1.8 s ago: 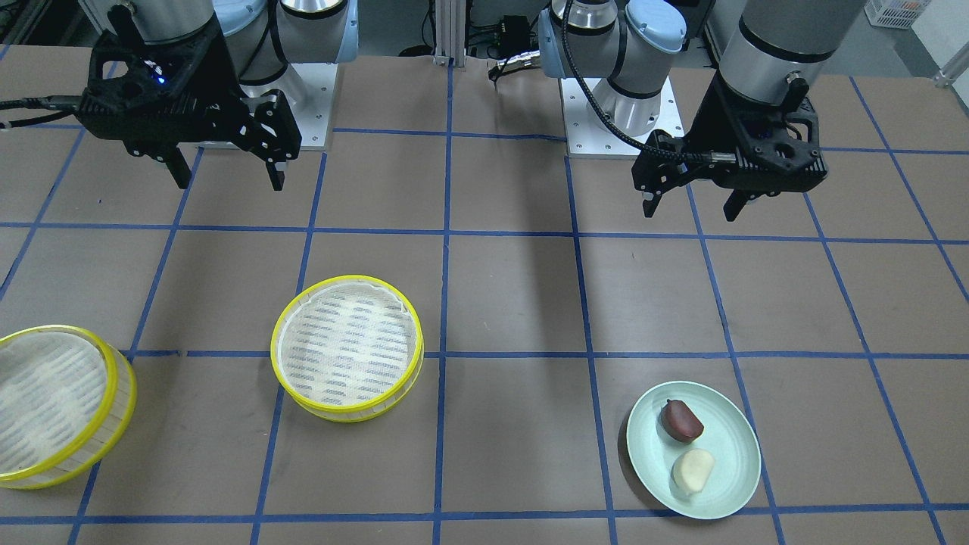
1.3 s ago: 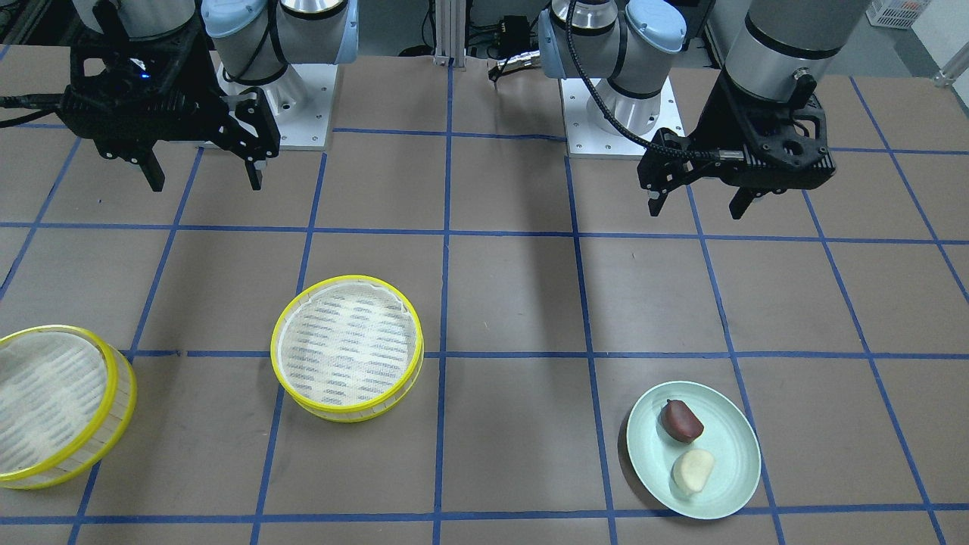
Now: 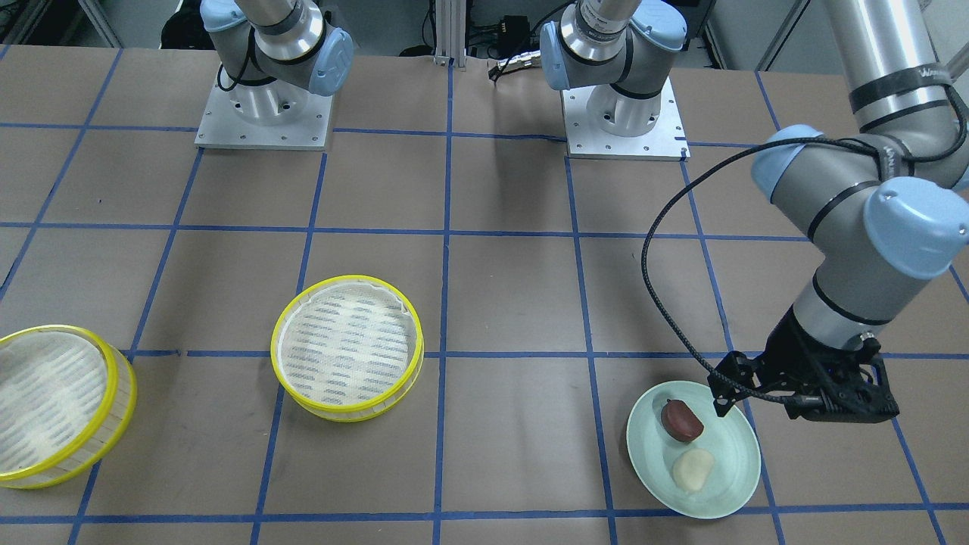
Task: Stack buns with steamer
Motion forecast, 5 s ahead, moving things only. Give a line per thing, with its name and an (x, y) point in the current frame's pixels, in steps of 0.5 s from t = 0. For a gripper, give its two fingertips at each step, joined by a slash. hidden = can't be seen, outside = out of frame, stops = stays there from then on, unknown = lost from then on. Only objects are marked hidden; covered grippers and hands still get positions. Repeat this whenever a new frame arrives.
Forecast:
white bun: (692, 471) (692, 473) (693, 475) (679, 474) (602, 458) (526, 422) (452, 368) (397, 327) (400, 329) hidden hidden
yellow-rimmed steamer tray: (50, 406) (50, 406) (50, 406) (48, 404) (38, 393) (39, 382) (51, 371) (68, 360) (107, 349) (201, 344) (295, 338)
robot's left gripper: (786, 410)/(721, 409) (752, 456)/(695, 456) (718, 462)/(682, 462) (704, 470)/(697, 470) (639, 457)/(632, 457) (488, 409)/(483, 410) (391, 350)/(386, 351) (394, 325)/(366, 329) (418, 323)/(360, 331) (558, 355)/(496, 359) (684, 369)/(621, 373)
robot's right gripper: outside outside outside outside outside outside outside outside (14, 324)/(8, 323) (136, 298)/(130, 296) (247, 303)/(242, 302)

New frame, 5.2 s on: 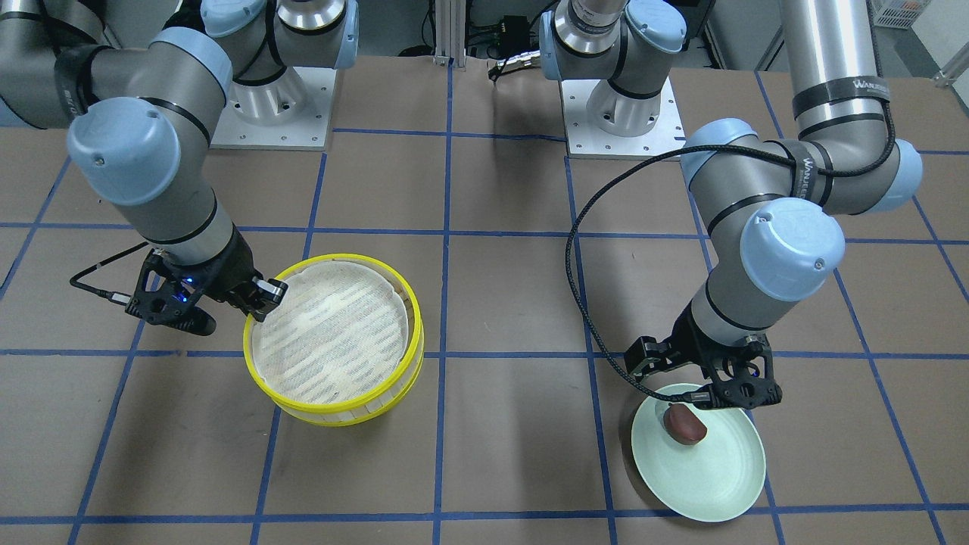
dark brown bun: (684, 422) (685, 423) (686, 425) (688, 429) (686, 430) (679, 427) (672, 423) (666, 421) stops
robot's left gripper: (700, 374)/(639, 379) (721, 393)/(668, 404) (695, 410)/(655, 424) (675, 422)/(661, 427) (687, 426)/(680, 428) (685, 422)/(680, 424) (663, 417)/(658, 419) (657, 414)/(652, 416) stops

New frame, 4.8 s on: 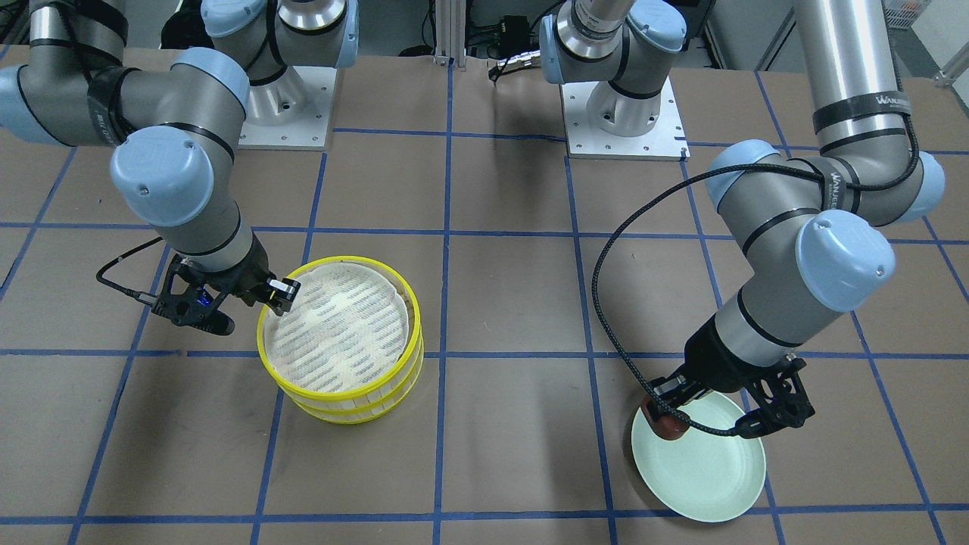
dark brown bun: (666, 421) (651, 418) (614, 409) (527, 386) (441, 363) (370, 345) (351, 344) (328, 348) (307, 344) stops
robot's left gripper: (657, 412)/(652, 414) (656, 412)/(651, 414) (604, 408)/(599, 410) (498, 392)/(493, 395) (401, 361)/(396, 364) (363, 338)/(355, 341) (378, 323)/(333, 340) (387, 315)/(331, 335) (437, 314)/(376, 324) (560, 323)/(493, 322) (681, 288)/(610, 291)
robot's right gripper: (280, 306)/(259, 299) (272, 306)/(212, 287) (245, 223)/(172, 208) (246, 172)/(164, 170) (245, 168)/(162, 167) (240, 166)/(157, 164) stops

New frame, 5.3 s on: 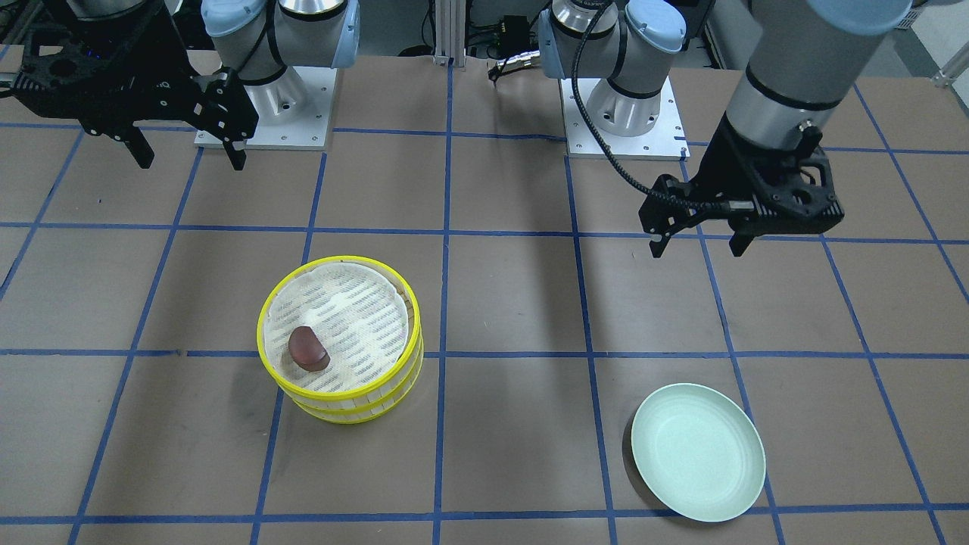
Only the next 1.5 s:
robot's left gripper: (728, 251)/(655, 253) (739, 206)/(665, 207) (736, 194)/(663, 195) (734, 189)/(661, 190)

